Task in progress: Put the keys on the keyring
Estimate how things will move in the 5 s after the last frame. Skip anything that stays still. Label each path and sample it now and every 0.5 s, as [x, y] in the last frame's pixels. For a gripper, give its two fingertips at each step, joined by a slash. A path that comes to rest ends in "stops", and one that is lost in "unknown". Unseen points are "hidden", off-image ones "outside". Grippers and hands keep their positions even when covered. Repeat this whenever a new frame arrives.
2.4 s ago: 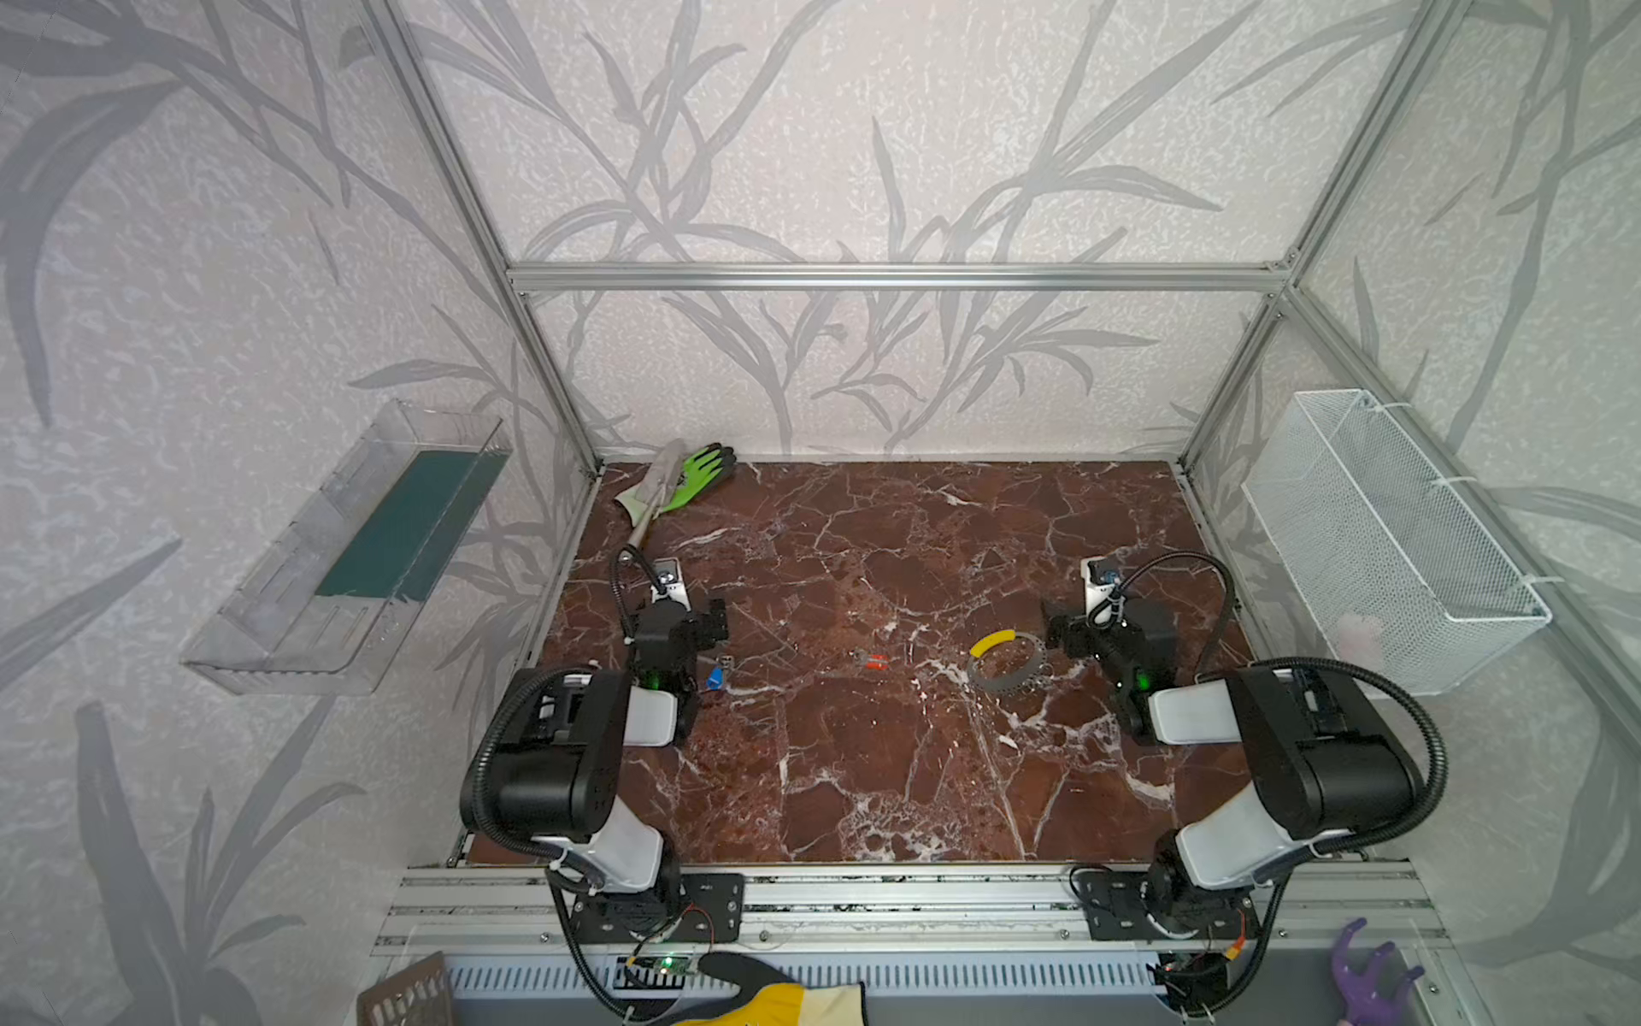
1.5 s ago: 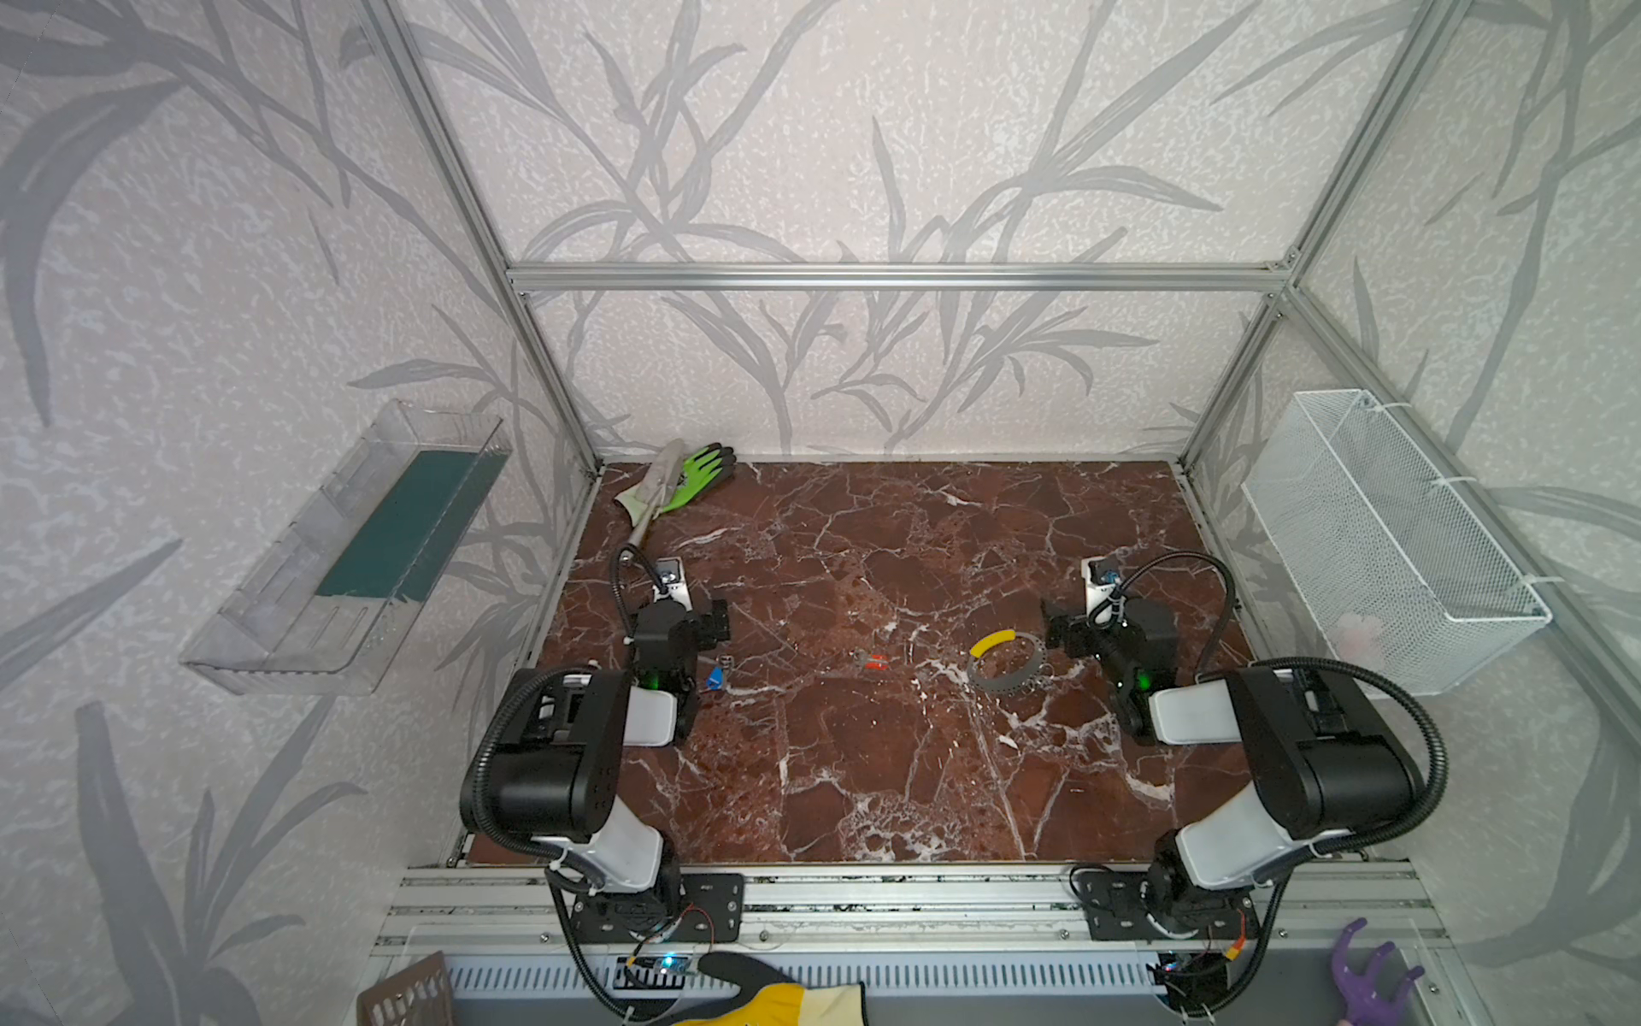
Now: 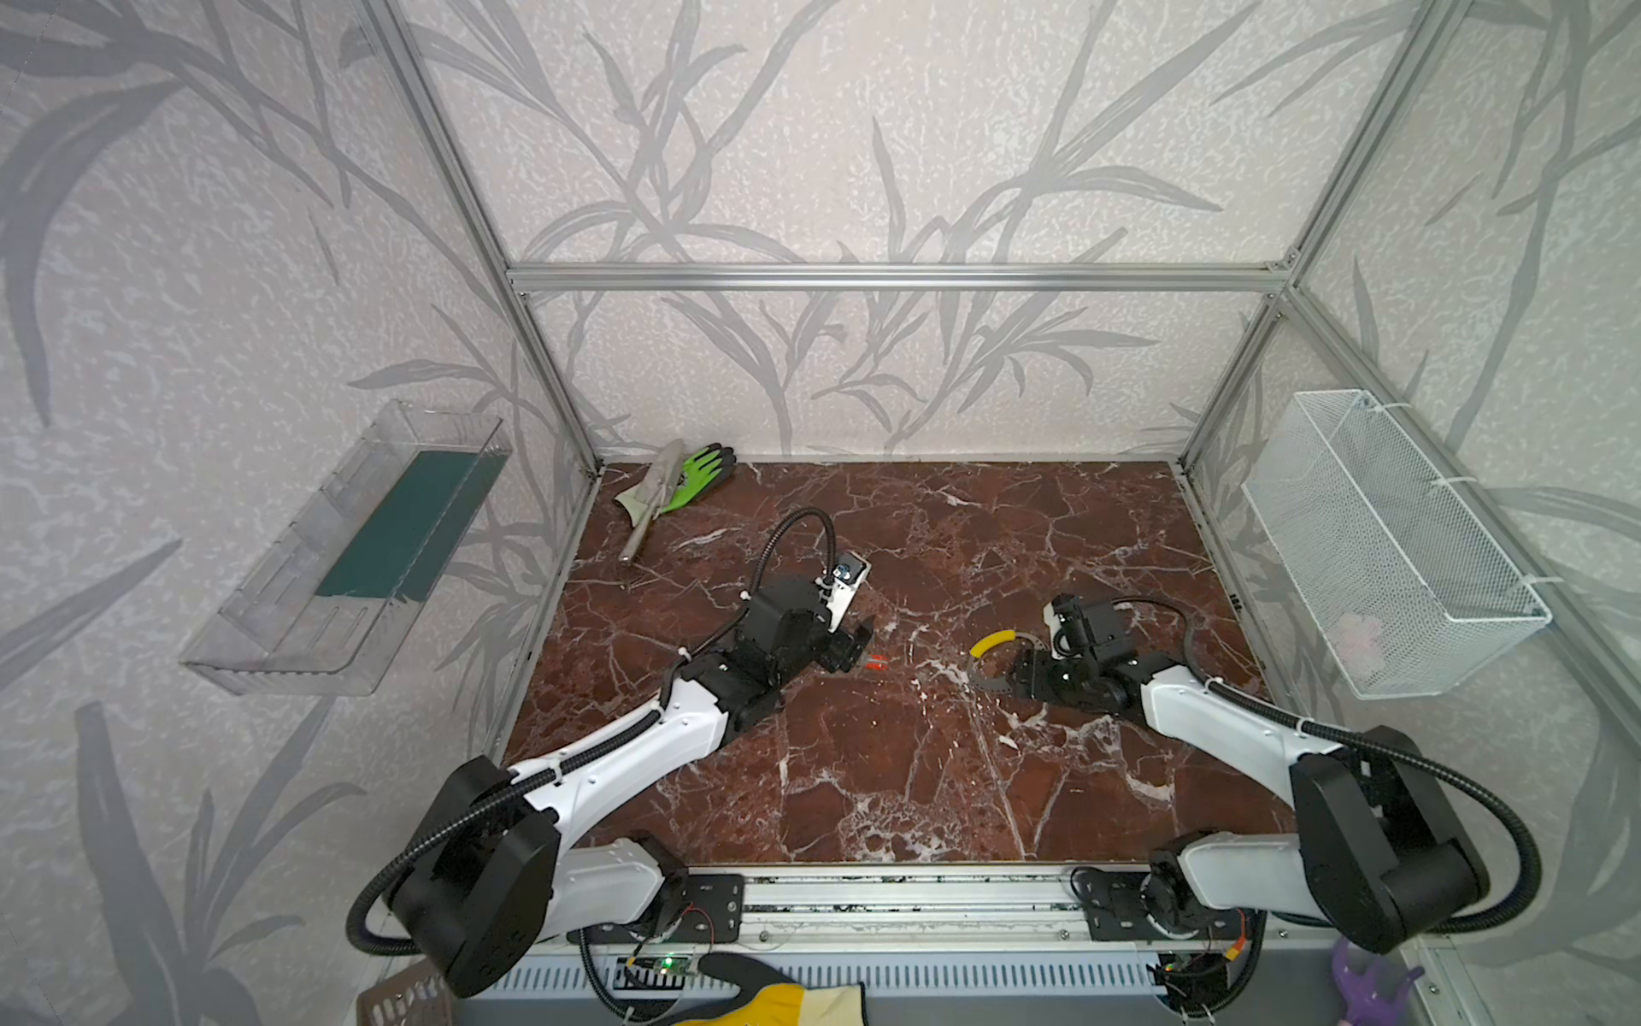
large metal keyring with yellow grip: [1008, 662] [993, 654] [978, 647] stops

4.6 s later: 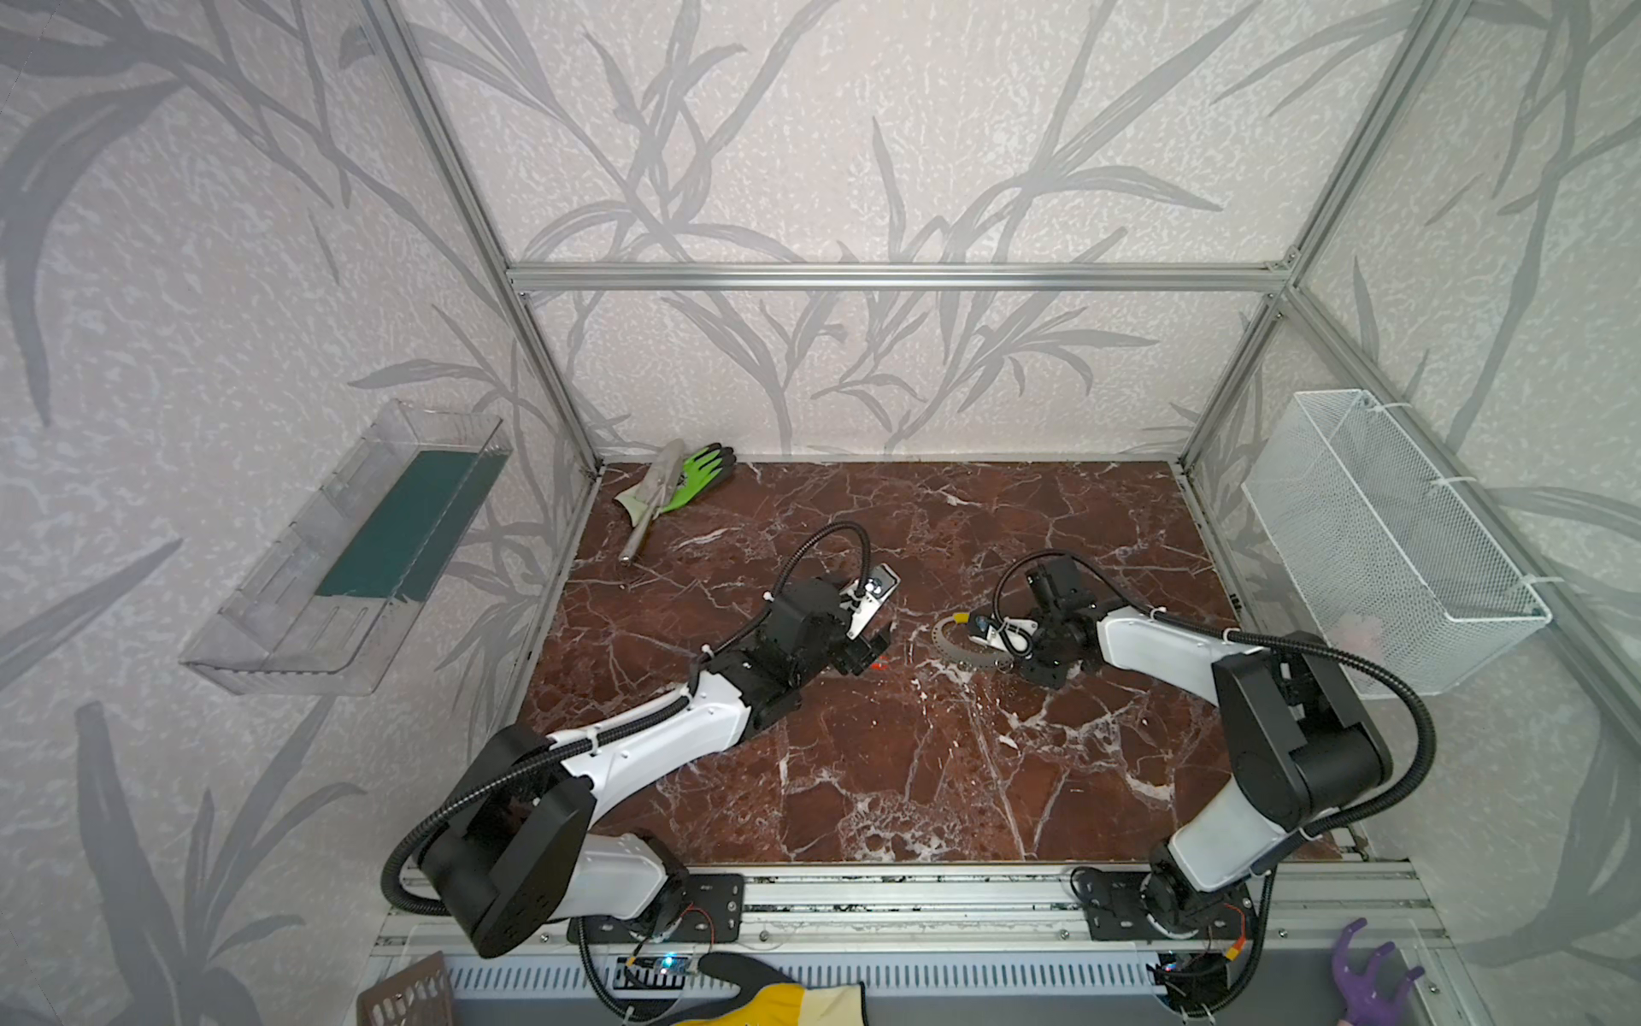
left gripper: [874, 654]/[879, 659] [877, 652]/[882, 657] [903, 647]/[908, 652] [943, 655]/[946, 660] [963, 657]/[966, 662] [970, 659]/[973, 664] stops

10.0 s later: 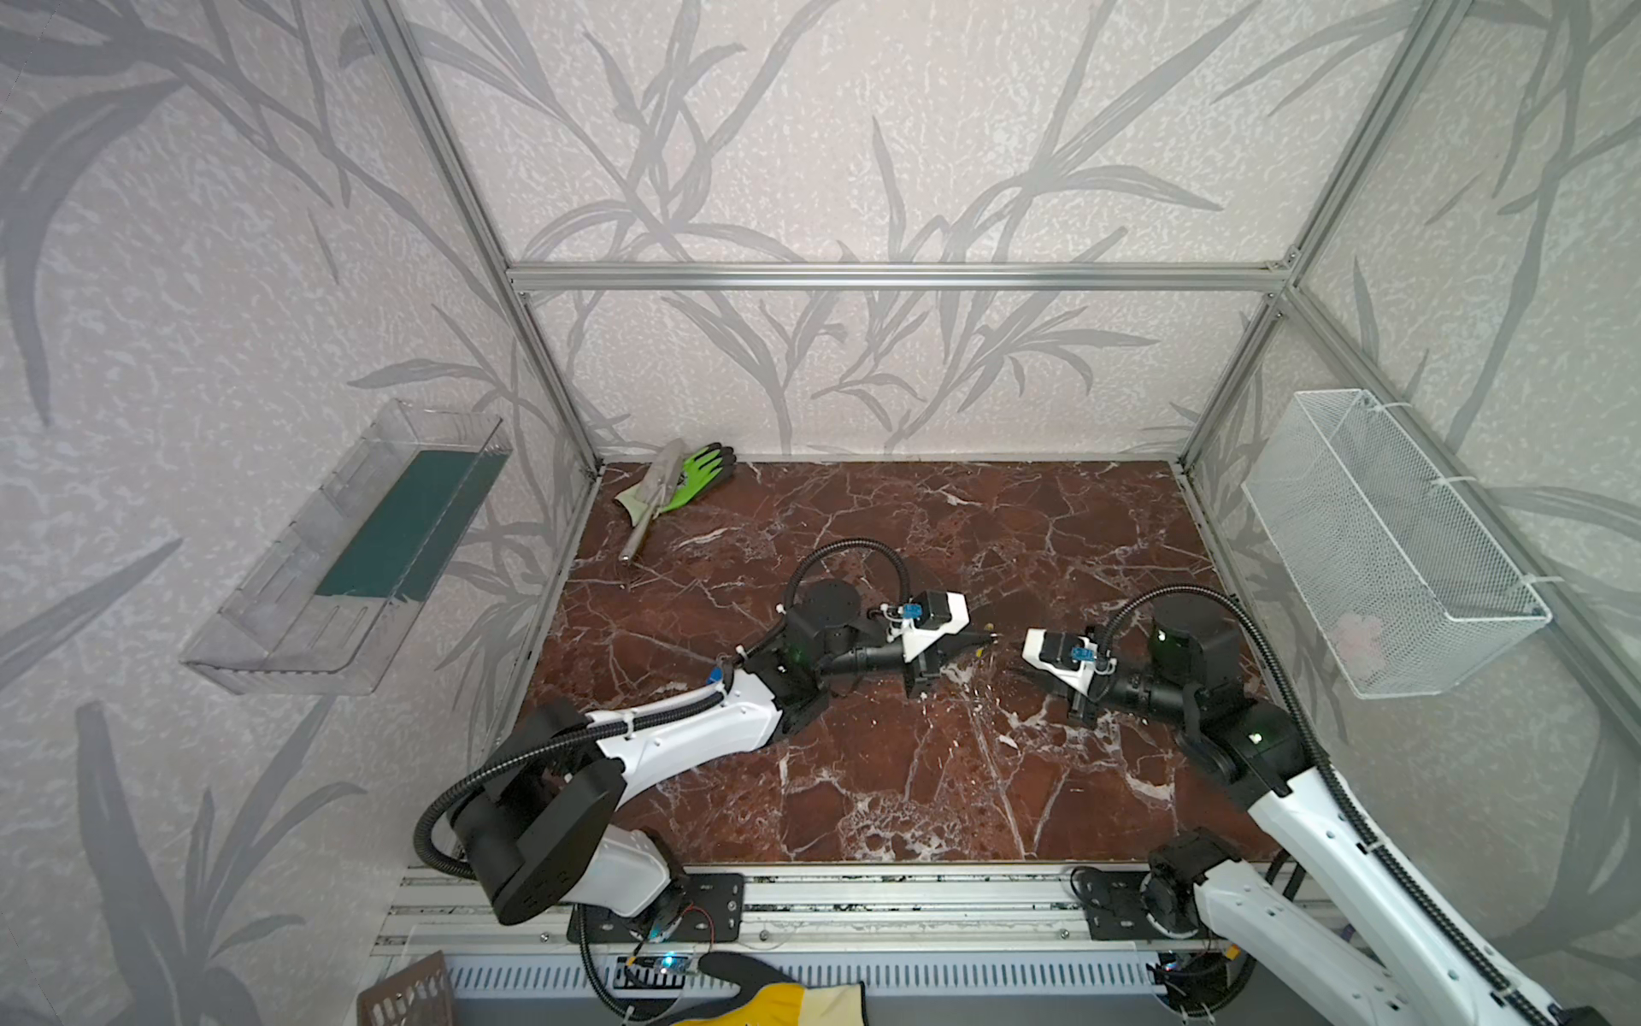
left gripper: [992, 634]/[992, 639] [995, 632]/[995, 637] [994, 639]/[994, 644] [992, 657]/[992, 662] [990, 664]/[990, 669] [995, 667]/[995, 672] [996, 660]/[996, 665] [1000, 642]/[1000, 647] [1004, 624]/[1004, 629] [1008, 625]/[1008, 630] [1007, 648]/[1007, 653]

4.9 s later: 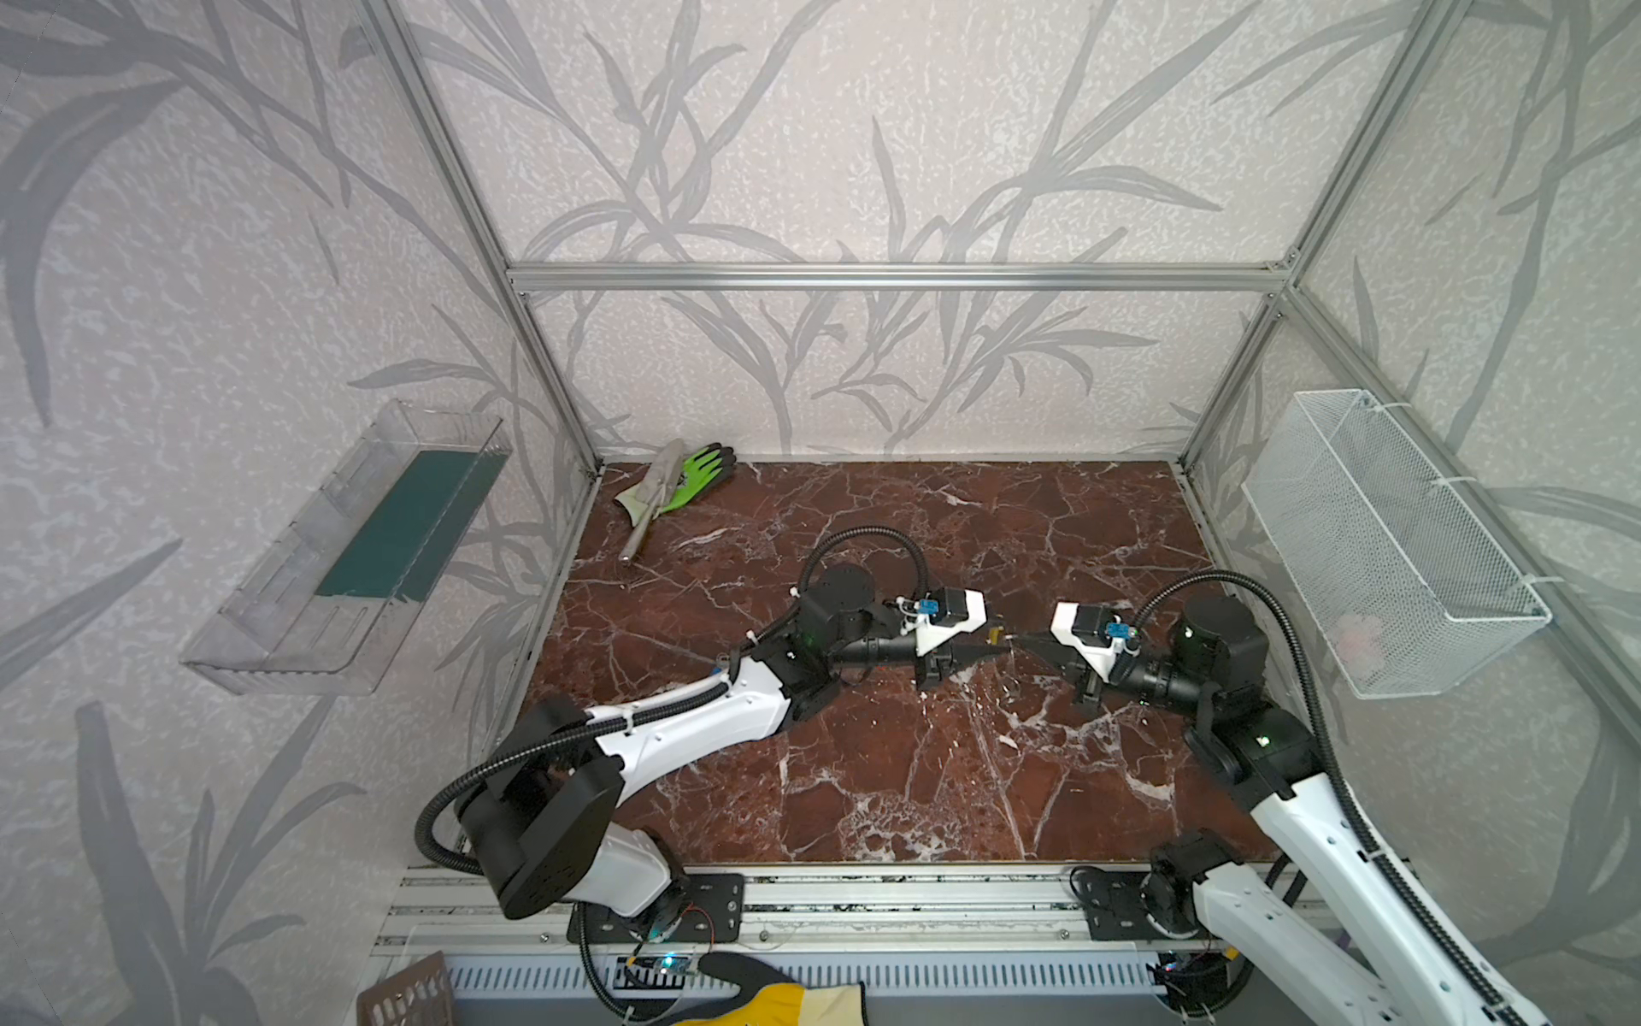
large metal keyring with yellow grip: [1000, 644] [1011, 652] hidden hidden [1011, 680] [1024, 683] [1027, 686] [1019, 691] stops
right gripper: [1015, 641]/[1015, 636] [1024, 652]/[1024, 647] [1022, 658]/[1022, 653] [1021, 659]/[1021, 654] [1023, 649]/[1023, 644] [1023, 649]/[1023, 644] [1023, 653]/[1023, 648] [1025, 662]/[1025, 657] stops

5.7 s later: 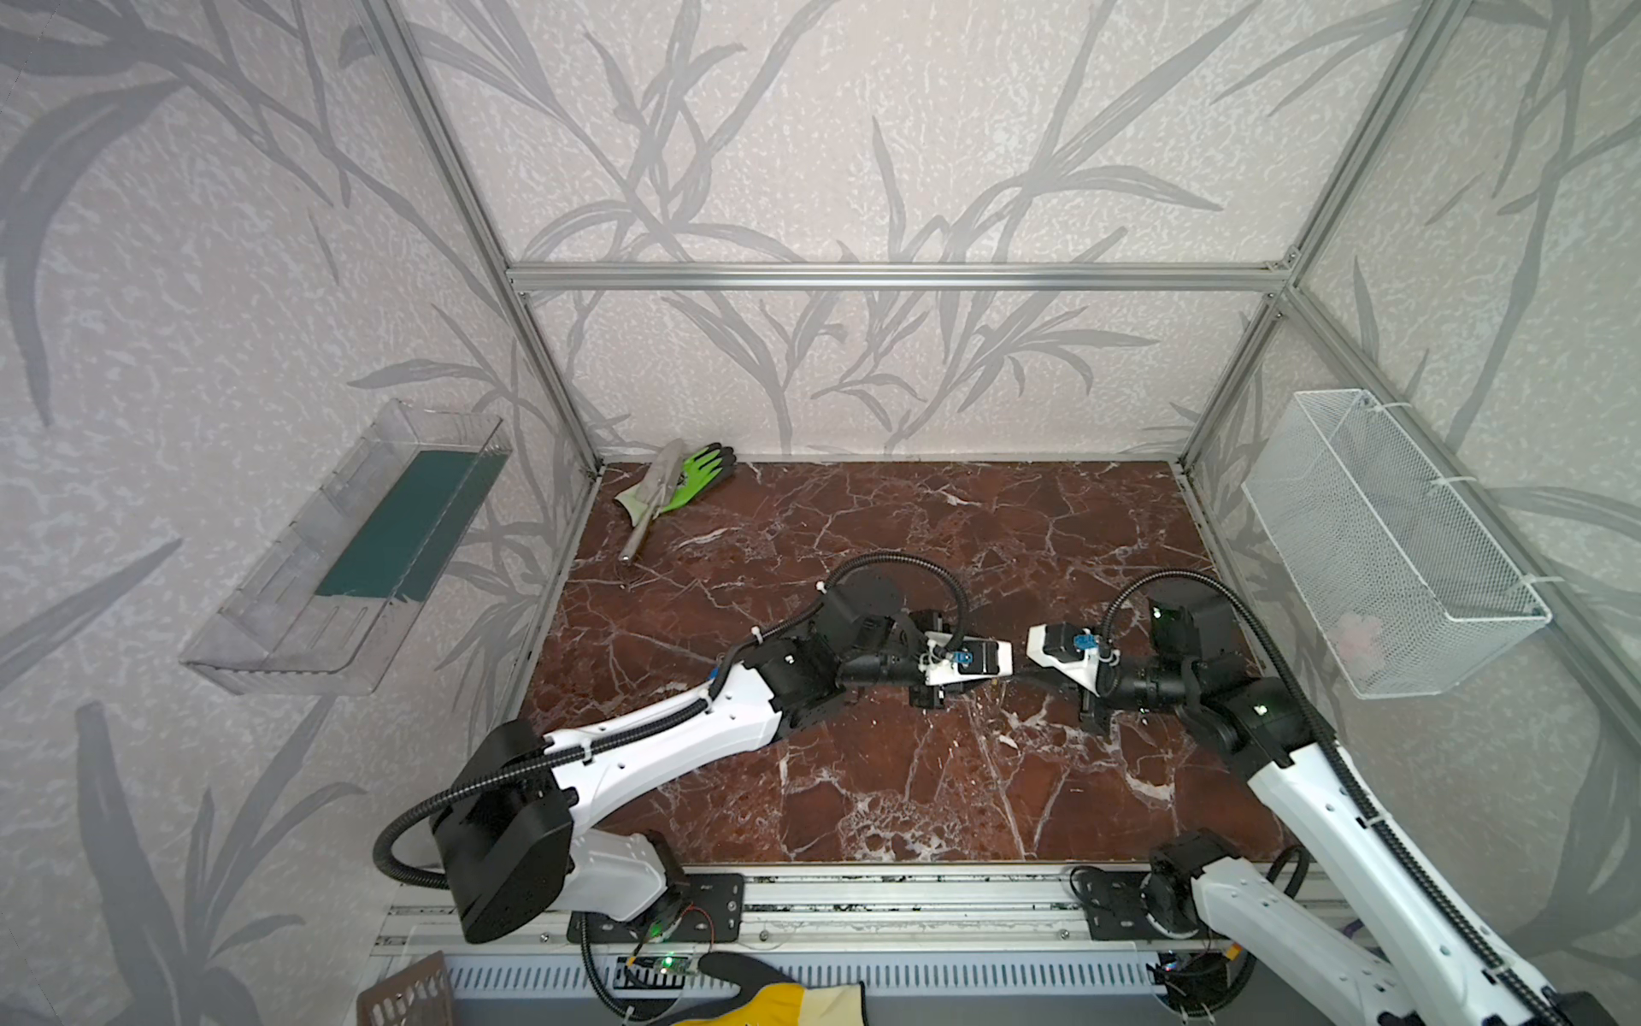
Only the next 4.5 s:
left gripper: [1000, 675]/[1000, 680] [1001, 674]/[1001, 679] [1006, 672]/[1006, 678] [1009, 674]/[1009, 679] [1005, 672]/[1005, 677] [1006, 672]/[1006, 677] [1008, 669]/[1008, 674] [1010, 665]/[1010, 670] [1008, 658]/[1008, 663] [1012, 638]/[1012, 643]

